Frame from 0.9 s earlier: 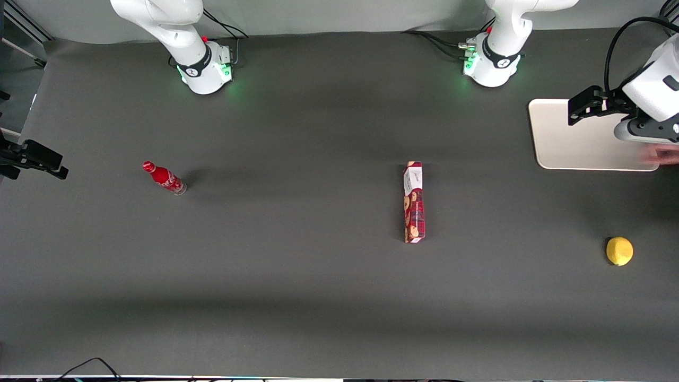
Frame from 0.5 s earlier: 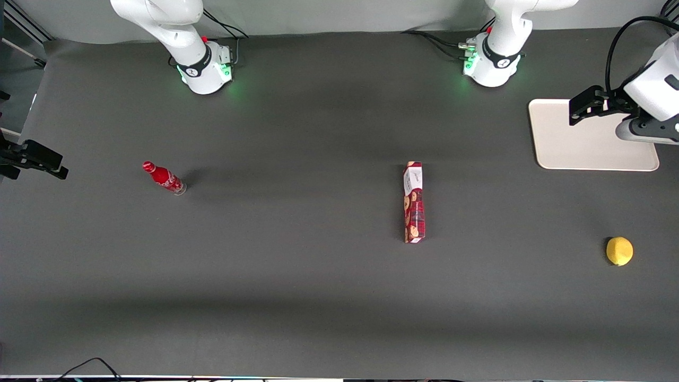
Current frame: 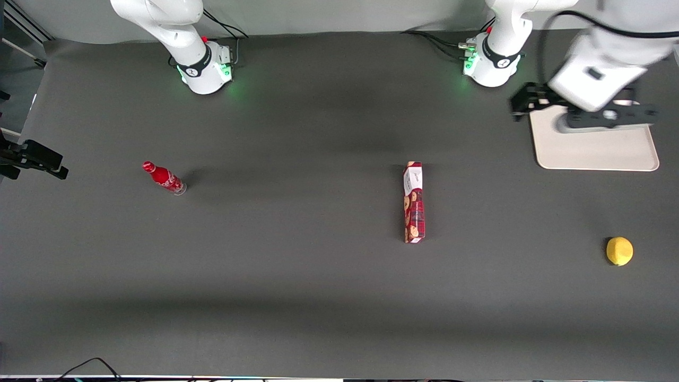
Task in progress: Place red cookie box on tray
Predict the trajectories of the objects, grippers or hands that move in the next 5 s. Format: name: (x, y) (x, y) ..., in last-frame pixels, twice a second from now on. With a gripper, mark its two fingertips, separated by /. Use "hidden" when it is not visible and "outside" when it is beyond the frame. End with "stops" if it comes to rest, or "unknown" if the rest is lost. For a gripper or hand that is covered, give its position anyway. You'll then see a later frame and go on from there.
red cookie box: (414, 203) (414, 203) (414, 203) (414, 203) (414, 203) (418, 199) (445, 180) (526, 142) (652, 90) hidden hidden
gripper: (518, 119)/(565, 115) (430, 182)/(466, 175) (416, 218)/(447, 214) (403, 205)/(432, 204) (405, 199)/(424, 198) (411, 201)/(414, 201) (430, 191)/(433, 191) (496, 142)/(500, 141) (646, 88)/(650, 88) outside outside

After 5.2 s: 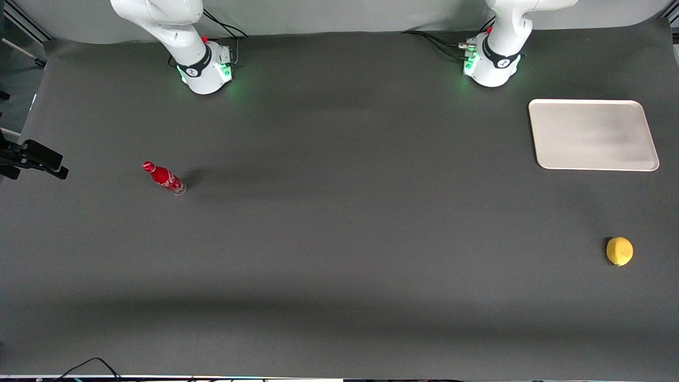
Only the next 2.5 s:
gripper: outside outside (654, 123)/(657, 123) (651, 124)/(671, 126) (656, 130)/outside outside

